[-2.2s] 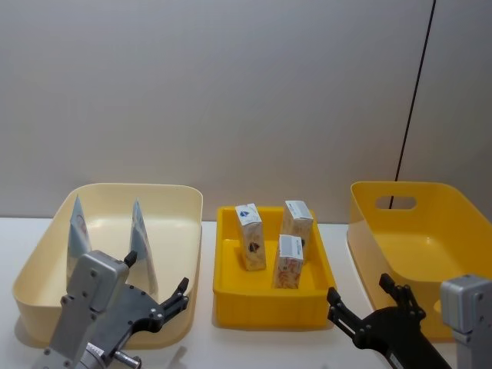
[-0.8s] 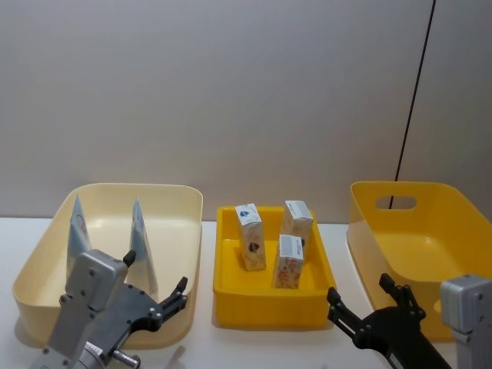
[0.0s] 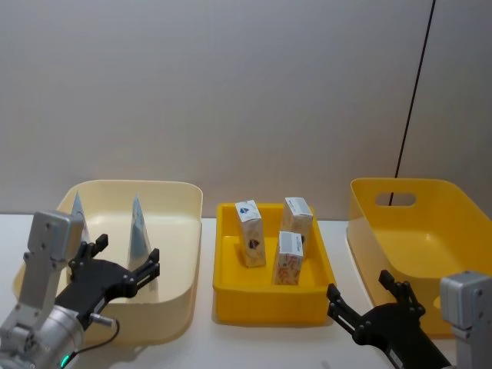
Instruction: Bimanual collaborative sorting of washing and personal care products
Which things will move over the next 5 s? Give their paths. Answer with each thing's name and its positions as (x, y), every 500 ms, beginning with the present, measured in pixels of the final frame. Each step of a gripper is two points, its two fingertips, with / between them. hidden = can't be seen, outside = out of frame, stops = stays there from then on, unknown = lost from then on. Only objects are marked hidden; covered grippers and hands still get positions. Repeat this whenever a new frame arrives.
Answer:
light blue and white tube: (141, 251) (141, 251) (143, 247) (144, 243) (150, 219) (171, 192) (204, 208) (222, 219) (226, 222) stops
robot's left gripper: (105, 238)/(155, 253) (115, 226)/(162, 238) (129, 223)/(159, 230) (139, 224)/(149, 227) (140, 186)/(149, 188) (160, 153)/(168, 156) (203, 174)/(211, 177) (219, 184)/(227, 188) (224, 186)/(232, 191) stops
robot's right gripper: (331, 290)/(382, 275) (331, 290)/(382, 275) (331, 290)/(382, 275) (331, 290)/(382, 275) (331, 290)/(382, 275) (331, 290)/(382, 275) (331, 290)/(382, 275) (331, 290)/(382, 275) (309, 281)/(357, 260) (270, 263)/(313, 235) (224, 247)/(265, 215)

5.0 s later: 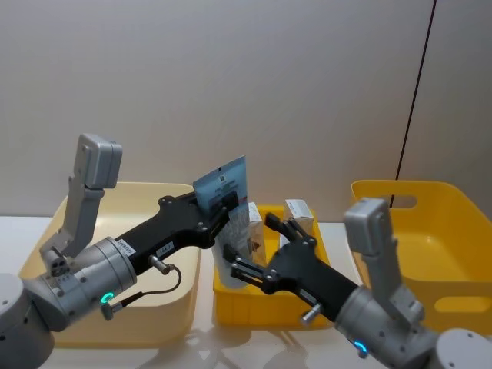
light blue and white tube: (228, 223) (228, 222) (228, 222) (234, 219) (274, 203) (338, 177) (408, 161) (467, 171) (489, 200) (490, 233) (485, 244)
robot's left gripper: (225, 187)/(233, 192) (225, 187)/(233, 192) (225, 186)/(235, 192) (218, 180)/(246, 197) (212, 178)/(251, 201) stops
robot's right gripper: (224, 247)/(265, 215) (201, 251)/(241, 219) (197, 249)/(225, 226) (203, 245)/(227, 227) (245, 220)/(266, 206) (310, 187)/(332, 177) (380, 168)/(404, 160) (448, 178)/(476, 172) (477, 214)/outside (469, 232)/outside (462, 238)/outside

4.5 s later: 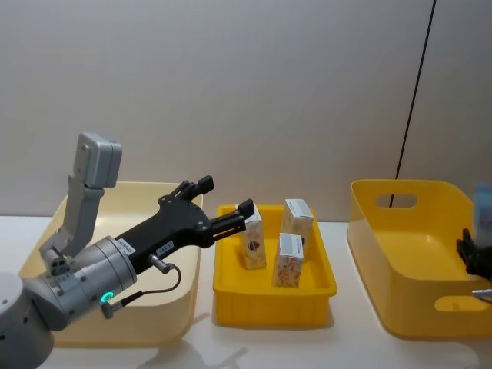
light blue and white tube: (490, 233) (485, 244) (480, 254) (474, 265) (472, 264) (475, 266) (478, 267) (481, 268) stops
robot's left gripper: (212, 178)/(251, 201) (212, 178)/(251, 201) (212, 178)/(251, 201) (212, 178)/(251, 201) (212, 178)/(251, 201) (212, 178)/(251, 201) (212, 178)/(251, 201) (208, 183)/(248, 207) (182, 212)/(226, 237) (153, 238)/(200, 264) (135, 251)/(184, 277)
robot's right gripper: (469, 232)/outside (462, 238)/outside (462, 239)/outside (453, 227)/outside (444, 221)/outside (439, 212)/outside (439, 190)/outside (432, 190)/(490, 186) (375, 238)/(429, 228) (334, 287)/(385, 272) (331, 290)/(382, 275)

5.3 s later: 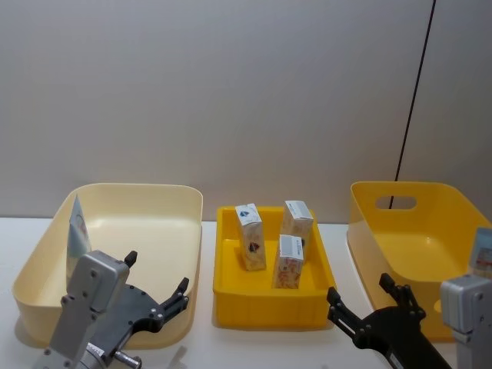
robot's right gripper: (331, 290)/(382, 275) (331, 290)/(382, 275) (331, 290)/(382, 275) (331, 290)/(382, 275) (331, 290)/(382, 275) (322, 282)/(372, 268) (291, 264)/(339, 252) (267, 257)/(313, 247) (261, 256)/(307, 248) (260, 257)/(304, 252) (269, 256)/(294, 253)

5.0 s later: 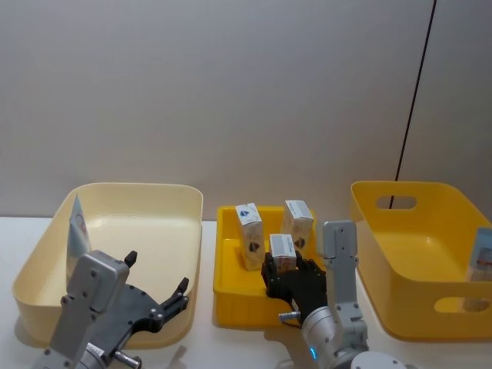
small carton with orange pattern: (283, 261) (284, 258) (298, 235) (337, 208) (383, 181) (412, 188) (431, 216) (439, 238) (417, 262) (415, 270) (415, 272)
robot's right gripper: (269, 256)/(294, 253) (272, 255)/(293, 253) (287, 231)/(309, 228) (329, 189)/(354, 186) (376, 163)/(403, 159) (402, 180)/(430, 178) (421, 209)/(448, 209) (431, 228)/(458, 228) (422, 235)/(465, 235) (412, 234)/(471, 233) (395, 211)/(454, 207)

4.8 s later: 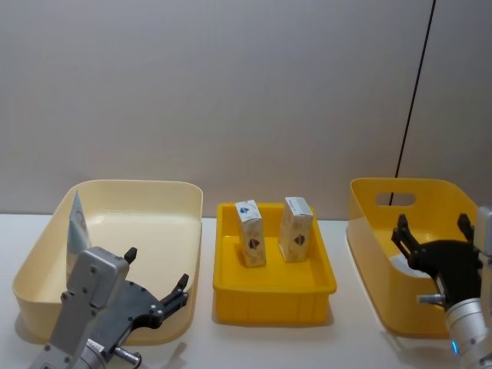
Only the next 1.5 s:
robot's right gripper: (403, 221)/(462, 219) (389, 214)/(448, 209) (348, 263)/(402, 252) (331, 290)/(382, 275)

